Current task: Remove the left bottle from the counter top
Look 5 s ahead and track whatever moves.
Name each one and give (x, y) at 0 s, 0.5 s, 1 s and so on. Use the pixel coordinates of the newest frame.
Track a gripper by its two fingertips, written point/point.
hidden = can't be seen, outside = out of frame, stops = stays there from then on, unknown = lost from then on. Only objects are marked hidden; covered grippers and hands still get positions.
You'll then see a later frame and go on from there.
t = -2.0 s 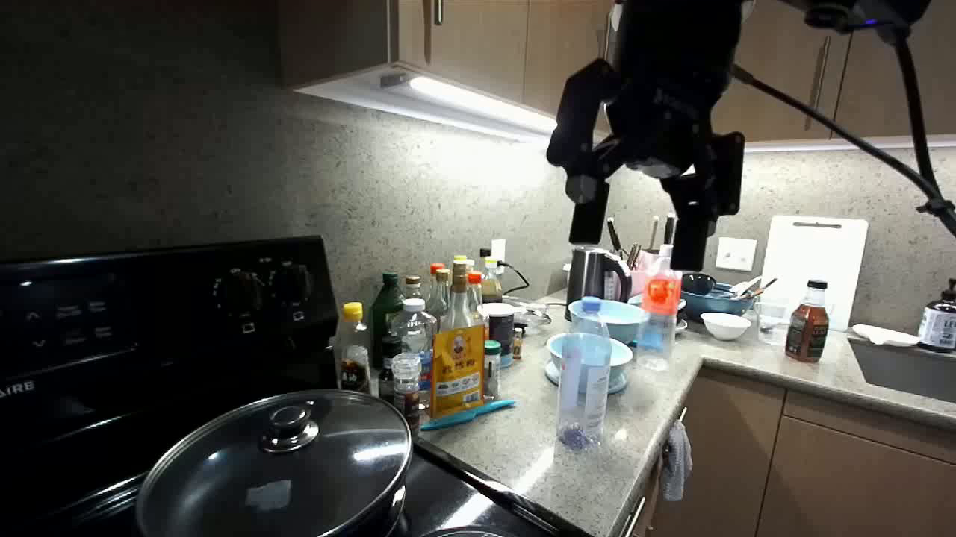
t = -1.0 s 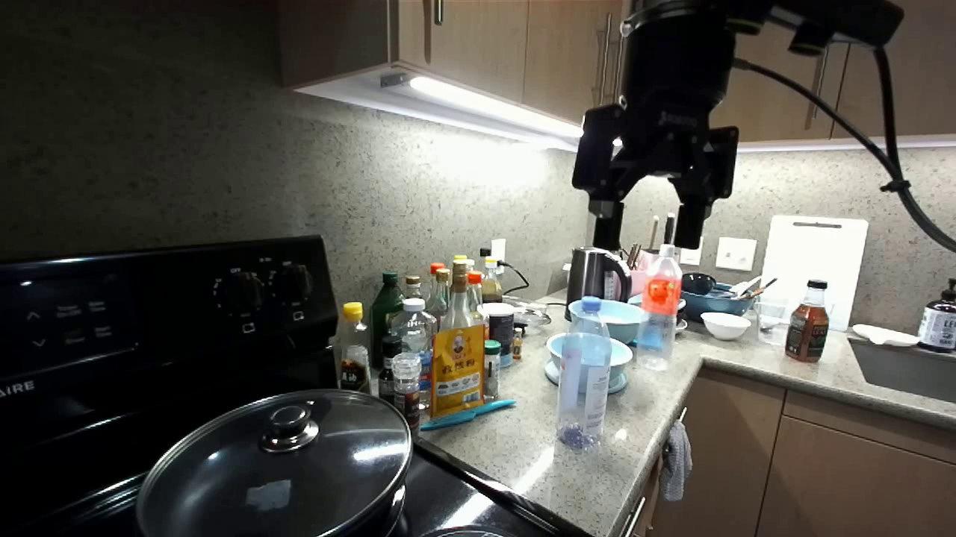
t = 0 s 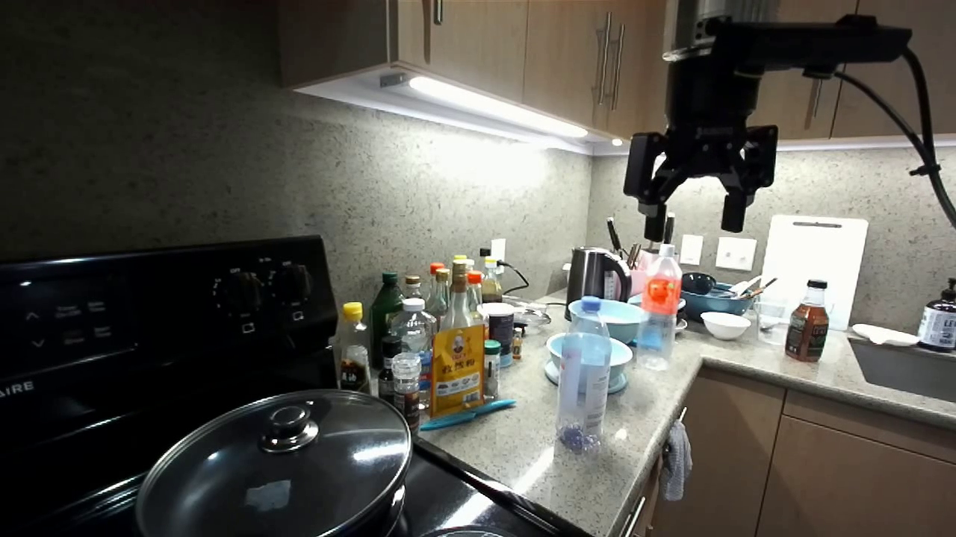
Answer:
gripper: (729, 230)/(657, 239) (734, 244)/(665, 251) (743, 277)/(680, 284) (739, 283)/(676, 289) (730, 293)/(665, 288) (716, 294)/(654, 287) (688, 295)/(631, 282) (683, 294)/(627, 282) (689, 289)/(638, 286) (681, 288)/(634, 285) (663, 279)/(627, 274)

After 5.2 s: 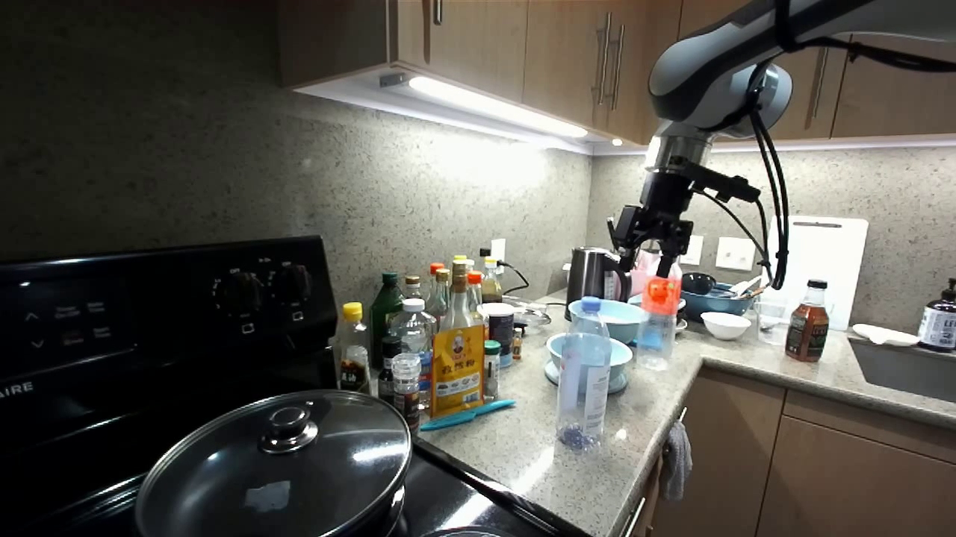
gripper: (661, 277)/(625, 272) (656, 286)/(621, 283) (645, 311)/(612, 316) (644, 313)/(611, 319) (650, 328)/(616, 331) (642, 335)/(607, 333) (631, 332)/(597, 331) (620, 337)/(590, 337) (605, 329)/(577, 330) (588, 319)/(563, 322) (587, 320)/(563, 323)

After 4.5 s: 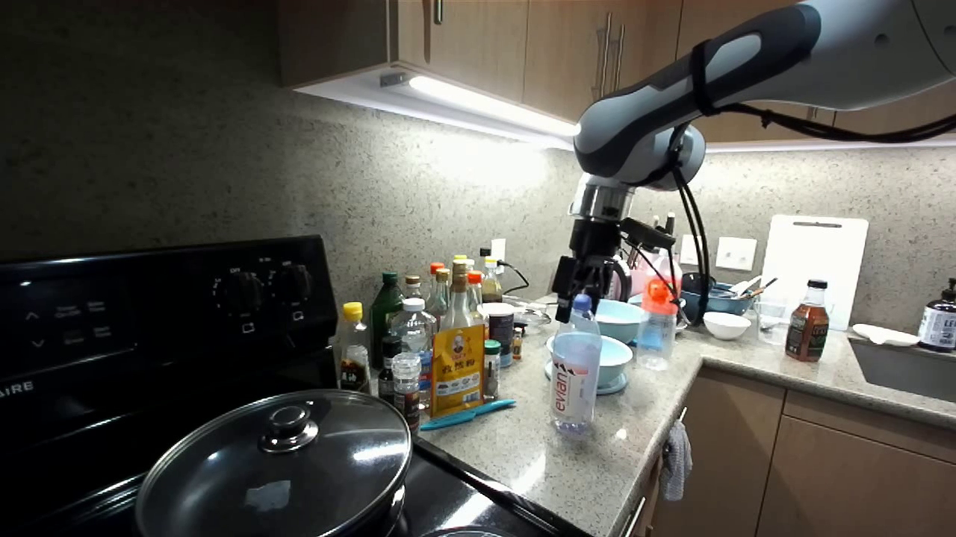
clear Evian water bottle with blue cap: (575, 371) (571, 371) (567, 373) (570, 378) (601, 393) (603, 389) (602, 387) (601, 382) (594, 378) (571, 359) (546, 337)
gripper: (588, 319)/(563, 322) (586, 321)/(563, 324) (581, 321)/(568, 323) (581, 321)/(570, 322) (619, 332)/(601, 331) (622, 325)/(602, 322) (618, 323)/(598, 319) (617, 326)/(598, 324) (613, 322)/(593, 319) (589, 302)/(569, 299) (562, 289)/(544, 286)

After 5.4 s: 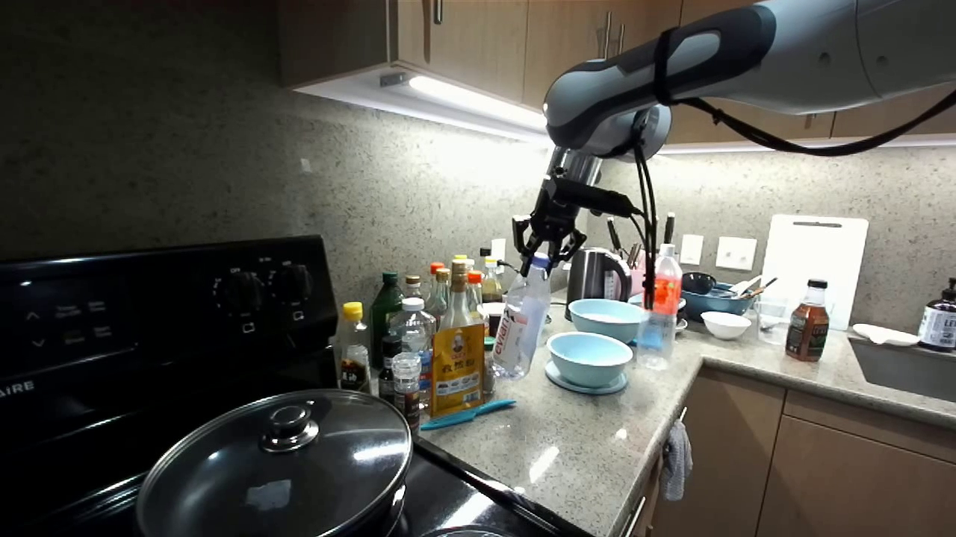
clear Evian water bottle with blue cap: (521, 321) (562, 337) (592, 353) (613, 348) (647, 337) (678, 332) (711, 346) (737, 373) (746, 385) (728, 397) (694, 423)
gripper: (543, 278)/(526, 275) (582, 288)/(564, 285) (614, 302)/(593, 298) (620, 302)/(599, 298) (690, 278)/(669, 273) (714, 272)/(692, 266) (735, 293)/(711, 287) (768, 322)/(743, 317) (770, 329)/(745, 323) (748, 339)/(724, 332) (709, 371)/(688, 364)

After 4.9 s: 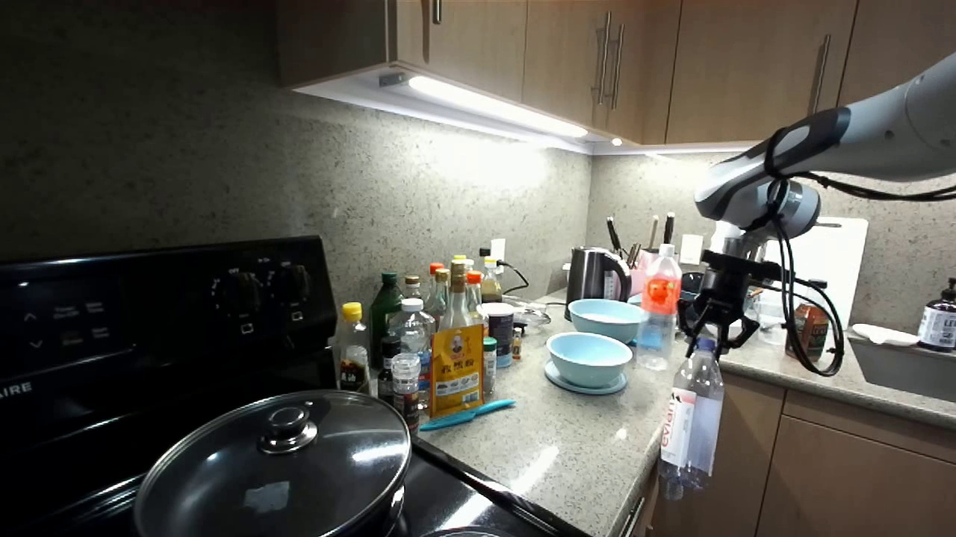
clear Evian water bottle with blue cap: (693, 422) (695, 427) (703, 435) (719, 449) (735, 462) (747, 480) (759, 498) (764, 511) (779, 526) (784, 533) (752, 532)
gripper: (712, 366)/(691, 359) (710, 370)/(688, 364) (726, 387)/(703, 380) (751, 409)/(726, 402) (750, 406)/(725, 399) (751, 422)/(727, 415) (771, 446)/(746, 439) (770, 450)/(746, 443) (798, 503)/(771, 496) (798, 532)/(771, 525) (767, 522)/(743, 514)

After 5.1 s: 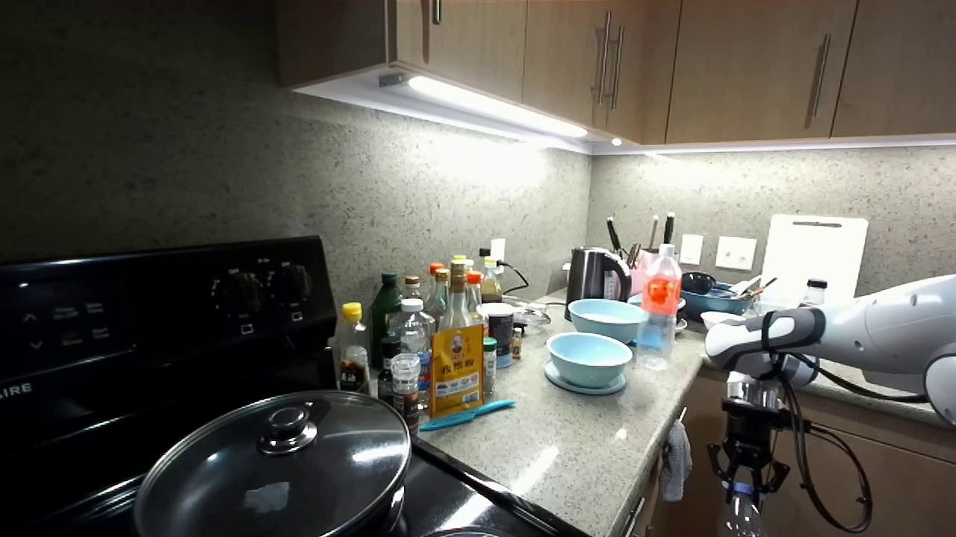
clear Evian water bottle with blue cap: (739, 531) (728, 530) (738, 533) (742, 534) (739, 534) (732, 534) (720, 531) (708, 527) (724, 532) (732, 534) (732, 535)
gripper: (755, 514)/(733, 506) (740, 502)/(719, 495) (749, 521)/(726, 514) (756, 528)/(732, 521) (743, 525)/(720, 518) (734, 519)/(713, 513) (720, 507)/(700, 501) (711, 498)/(692, 493) (726, 519)/(705, 513) (737, 525)/(716, 519) (733, 526)/(712, 520)

